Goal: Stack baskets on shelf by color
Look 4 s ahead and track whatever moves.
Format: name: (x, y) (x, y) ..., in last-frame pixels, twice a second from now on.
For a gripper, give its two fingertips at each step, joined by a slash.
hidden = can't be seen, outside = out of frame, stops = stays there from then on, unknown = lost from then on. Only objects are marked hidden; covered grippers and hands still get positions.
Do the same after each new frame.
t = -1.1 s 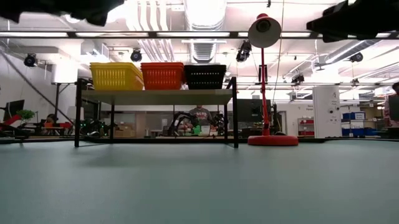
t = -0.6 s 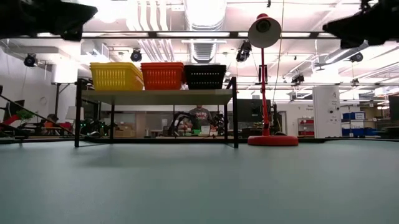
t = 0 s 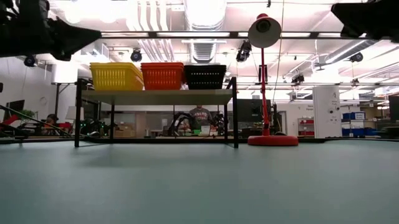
robot's right gripper: (329, 20)/(327, 20) (313, 37)/(312, 38) (311, 65)/(310, 66) stops

